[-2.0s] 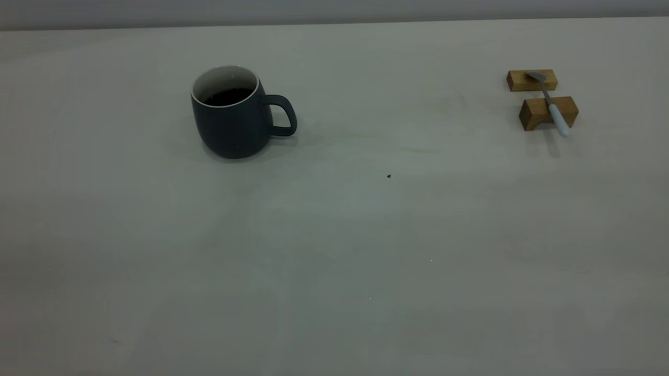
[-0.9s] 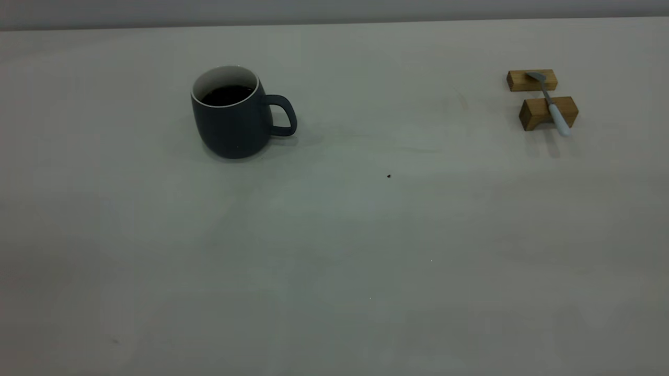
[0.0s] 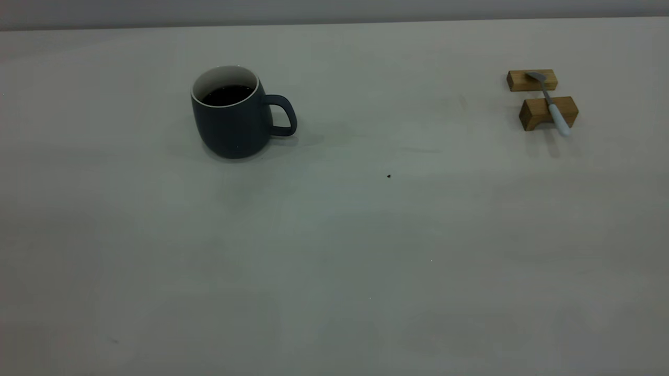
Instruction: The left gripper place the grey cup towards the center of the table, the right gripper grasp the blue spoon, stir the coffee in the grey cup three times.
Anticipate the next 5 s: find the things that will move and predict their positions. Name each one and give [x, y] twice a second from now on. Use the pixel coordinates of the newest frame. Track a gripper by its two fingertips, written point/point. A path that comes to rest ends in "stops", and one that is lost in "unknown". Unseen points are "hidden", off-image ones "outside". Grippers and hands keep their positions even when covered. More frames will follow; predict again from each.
dark grey cup of coffee: [235, 112] [235, 112] [235, 112] [235, 112] [235, 112] [243, 112] [307, 116] [374, 119] [408, 122] stops
robot's left gripper: outside outside outside/[8, 51] [109, 54]/[116, 81] [154, 78]/[147, 109] [195, 85]/[188, 116] [261, 92]/[254, 123] [333, 91]/[330, 125] [364, 90]/[364, 124] outside/[265, 3] outside

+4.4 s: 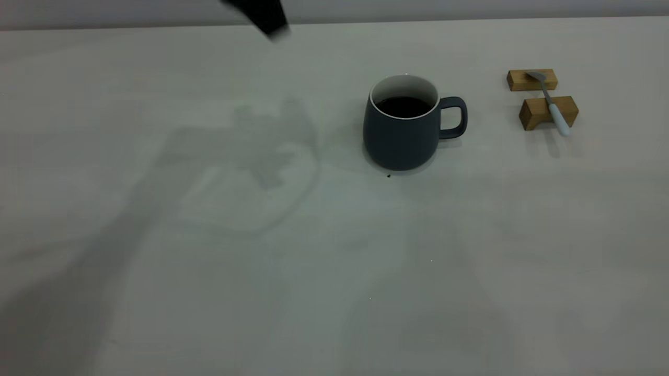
robot's left gripper: [269, 6]/[283, 31] outside outside outside outside outside outside stops
robot's right gripper: outside outside outside outside outside outside outside outside outside [572, 81]/[618, 80] [544, 104]/[586, 101]

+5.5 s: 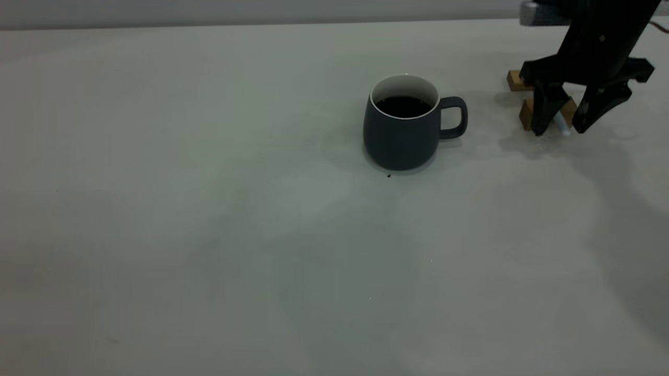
spoon with light blue handle: [551, 103] [551, 103] [556, 103] [564, 89] [523, 13] hidden [395, 0] [383, 26] [402, 42] [396, 53] [398, 49]
robot's right gripper: [538, 128]/[578, 125] [534, 129]/[572, 126] [535, 133]/[570, 130] [565, 119]/[571, 118] [507, 37]/[514, 41] outside outside outside outside/[381, 2] [373, 32]/[373, 34] [387, 9]/[386, 12]

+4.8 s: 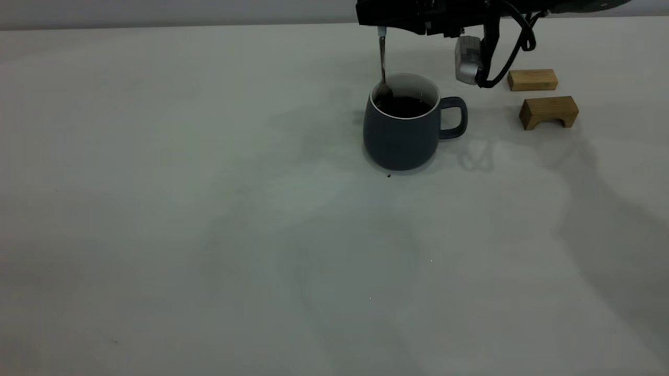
spoon with light blue handle: [383, 45] [422, 56] [382, 58] [418, 55] [422, 63] [424, 70] [426, 78] [423, 83] [395, 86] [386, 87] [386, 87]
robot's right gripper: [365, 9]/[364, 12] [411, 30]/[410, 33] [359, 34]/[358, 37] [403, 27]/[403, 31] [385, 45]/[385, 49] [392, 18]/[391, 22] [409, 54]/[410, 58] [400, 64]/[401, 69] [401, 61]/[405, 83] outside/[412, 44] outside

